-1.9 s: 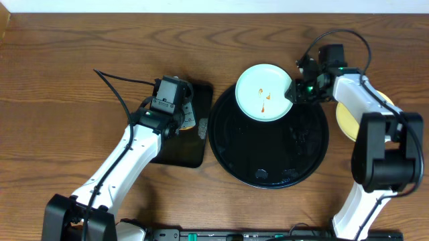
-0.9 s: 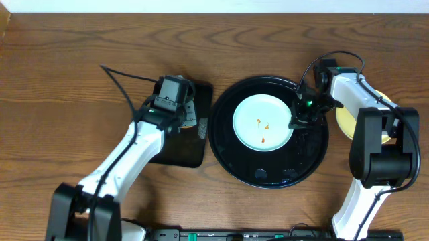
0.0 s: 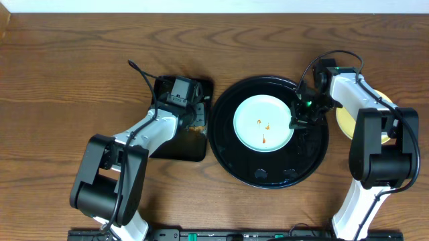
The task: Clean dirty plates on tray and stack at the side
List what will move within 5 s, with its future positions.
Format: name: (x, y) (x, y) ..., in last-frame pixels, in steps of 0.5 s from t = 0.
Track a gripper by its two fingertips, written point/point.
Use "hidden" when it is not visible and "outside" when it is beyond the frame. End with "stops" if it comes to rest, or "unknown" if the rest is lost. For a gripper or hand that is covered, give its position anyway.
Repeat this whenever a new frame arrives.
orange and green sponge: (195, 119) (191, 105) (186, 86) (178, 64) (168, 54) (167, 53) (167, 52) (167, 52) (166, 52) (166, 52) (180, 77)
robot's left gripper: (198, 116)/(200, 116) (194, 102)/(195, 102) (186, 86)/(188, 86) (178, 66)/(179, 67) (170, 58)/(171, 59) (169, 58)/(171, 59) (169, 57)/(170, 57) (168, 57)/(170, 57) (168, 57)/(170, 57) (168, 57)/(169, 57) (180, 83)/(181, 83)

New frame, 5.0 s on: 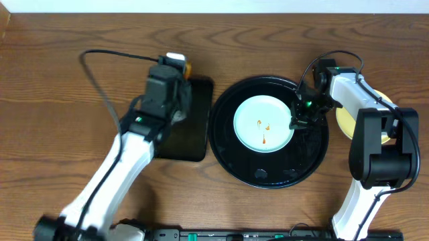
pale green plate: (263, 123) (263, 123) (263, 125) (252, 130) (246, 133) (247, 130) (251, 125) (255, 120) (256, 118) (255, 123) (254, 127)
orange and green sponge: (180, 77) (184, 112) (191, 109) (230, 128) (248, 132) (231, 121) (210, 117) (189, 114) (183, 112) (200, 111) (217, 110)
robot's left gripper: (180, 83)/(181, 83) (185, 111)/(186, 111) (193, 109)/(195, 109) (238, 118)/(239, 118) (255, 139)/(256, 139) (236, 132)/(237, 133) (223, 114)/(224, 114) (197, 106)/(198, 105) (177, 109)/(178, 108) (192, 105)/(193, 105) (217, 110)/(219, 110)
robot's right gripper: (291, 127)/(291, 127) (291, 127)/(291, 127) (290, 128)/(290, 128) (273, 133)/(273, 133) (273, 133)/(273, 133) (273, 134)/(273, 134) (273, 135)/(273, 135) (273, 129)/(273, 129) (296, 105)/(296, 105) (292, 125)/(292, 125) (285, 126)/(285, 126)

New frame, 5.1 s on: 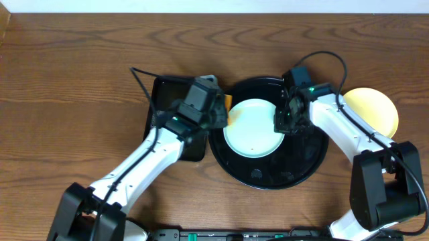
pale green plate: (254, 128) (253, 132) (252, 135) (252, 135) (252, 135) (252, 137) (251, 137) (247, 131) (257, 114) (266, 107) (273, 103)
orange and green sponge: (221, 110) (243, 134) (249, 142) (237, 123) (239, 125) (222, 122) (205, 119) (191, 116) stops
robot's left gripper: (225, 110)/(227, 110) (257, 139)/(258, 139) (245, 139)/(247, 139) (237, 118)/(239, 118) (238, 120)/(240, 120) (232, 126)/(234, 126) (203, 115)/(204, 115) (192, 113)/(193, 113) stops
robot's right gripper: (283, 131)/(283, 131) (281, 140)/(281, 140) (281, 140)/(281, 140) (281, 140)/(281, 140) (281, 140)/(281, 140) (280, 142)/(280, 142) (279, 138)/(286, 140) (275, 134)/(275, 134) (288, 108)/(288, 108) (299, 97)/(299, 97) (299, 87)/(299, 87)

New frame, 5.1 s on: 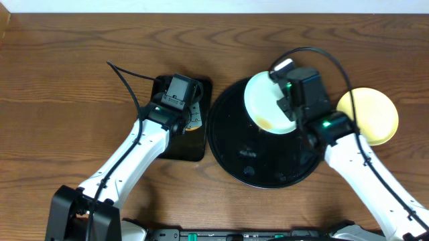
pale green plate: (274, 102) (276, 92) (279, 90) (318, 92) (356, 93) (379, 106) (370, 113) (367, 116) stops
orange and green sponge: (191, 117) (191, 117) (191, 117) (188, 116) (184, 115) stops
robot's left gripper: (192, 114)/(193, 113) (192, 114)/(193, 114) (192, 114)/(193, 113) (187, 107)/(188, 107) (184, 115)/(185, 115) (182, 114)/(193, 115) (174, 114)/(192, 115) (180, 122)/(198, 122) (160, 129)/(183, 126) (145, 135)/(169, 129) (131, 142)/(161, 139)
robot's right gripper: (296, 85)/(296, 85) (294, 77)/(294, 77) (297, 77)/(297, 77) (334, 86)/(334, 86) (391, 102)/(391, 102) (413, 117)/(419, 122) (353, 122)/(364, 129) (318, 132)/(334, 139) (307, 121)/(339, 125) (318, 115)/(354, 117) (331, 140)/(372, 142)

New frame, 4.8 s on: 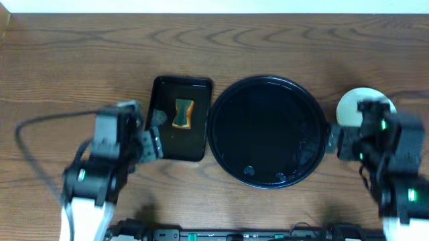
robot's left gripper: (138, 136)/(164, 132) (128, 144)/(159, 142) (128, 144)/(159, 142) (128, 144)/(159, 142) (128, 144)/(159, 142) (128, 144)/(159, 142) (128, 144)/(159, 142) (130, 141)/(161, 141) (131, 135)/(161, 138) (126, 140)/(156, 141) (126, 140)/(156, 141)
robot's right gripper: (327, 126)/(366, 128) (329, 157)/(370, 159) (327, 166)/(367, 169) (321, 140)/(363, 136) (310, 136)/(349, 131) (307, 140)/(345, 134) stops

